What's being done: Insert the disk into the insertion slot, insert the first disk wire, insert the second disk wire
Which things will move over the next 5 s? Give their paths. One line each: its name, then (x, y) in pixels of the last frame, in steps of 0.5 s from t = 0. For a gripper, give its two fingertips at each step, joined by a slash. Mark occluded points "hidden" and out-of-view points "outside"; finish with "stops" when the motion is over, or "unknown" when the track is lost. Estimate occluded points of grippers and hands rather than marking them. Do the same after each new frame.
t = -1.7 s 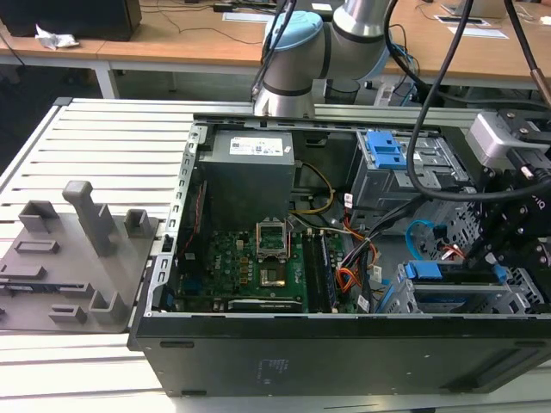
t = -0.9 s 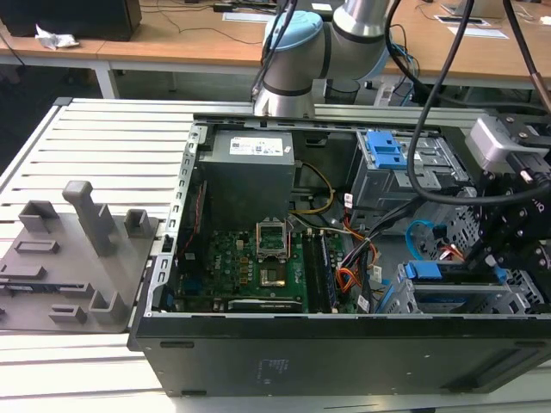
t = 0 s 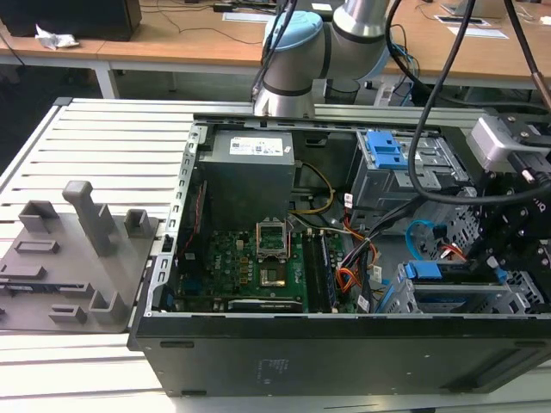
gripper: (477, 255)/(482, 267) (490, 246)/(491, 246) (490, 246)/(490, 246) (475, 246)/(476, 247) (460, 247)/(460, 247) (454, 247)/(455, 248) (454, 247)/(454, 248) (454, 247)/(454, 248) (451, 242)/(456, 253) (449, 237)/(458, 258) (460, 237)/(469, 257)

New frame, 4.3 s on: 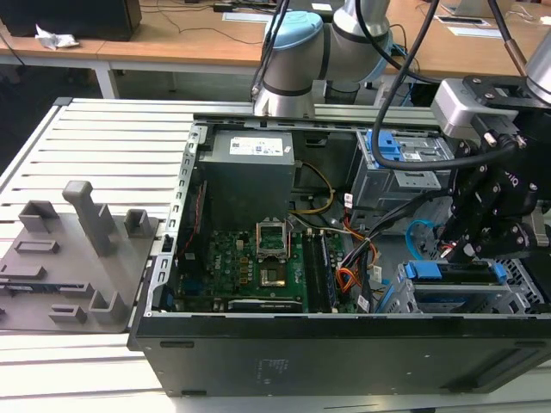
gripper: (449, 237)/(458, 258) (454, 237)/(463, 257) (464, 234)/(474, 254) (456, 219)/(465, 237) (455, 217)/(464, 235) (449, 217)/(457, 235) (435, 218)/(443, 236) (431, 220)/(440, 238) (431, 221)/(441, 239) (435, 228)/(437, 233) (435, 228)/(437, 232)

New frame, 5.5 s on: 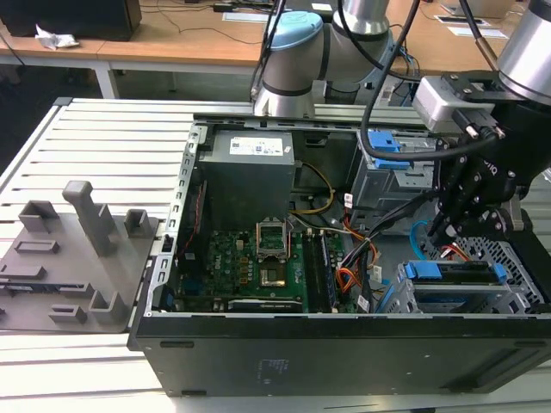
gripper: (438, 236)/(441, 240) (439, 238)/(441, 243) (439, 238)/(441, 243) (439, 238)/(441, 243) (439, 238)/(441, 243) (441, 238)/(443, 243) (448, 238)/(450, 243) (450, 241)/(452, 245) (449, 244)/(450, 248) (449, 246)/(450, 250) (451, 250)/(453, 255)

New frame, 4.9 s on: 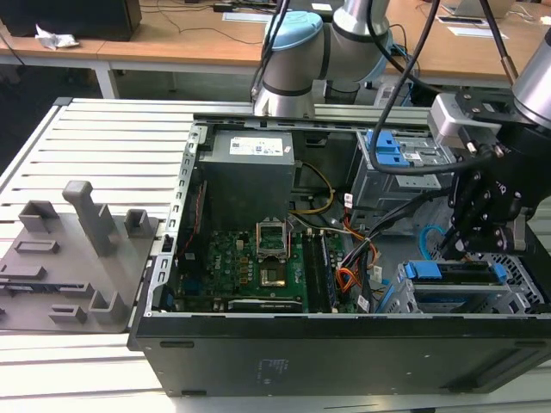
gripper: (450, 249)/(452, 253) (454, 253)/(455, 257) (456, 253)/(458, 258) (456, 256)/(458, 261) (456, 258)/(458, 262) (457, 256)/(459, 261) (459, 259)/(460, 263) stops

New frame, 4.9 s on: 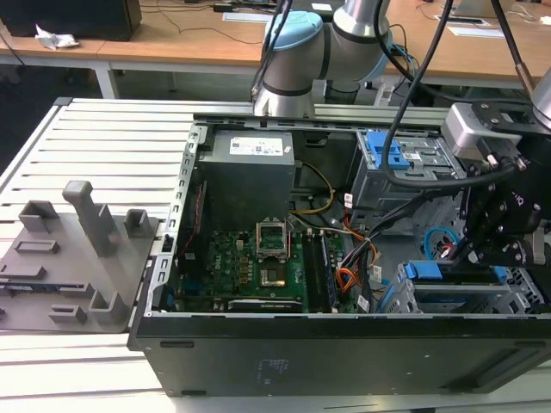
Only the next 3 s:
gripper: (462, 259)/(464, 264) (461, 261)/(463, 266) (461, 262)/(463, 266) (460, 261)/(463, 267) (464, 254)/(468, 264) (468, 254)/(468, 254) (454, 250)/(454, 251)

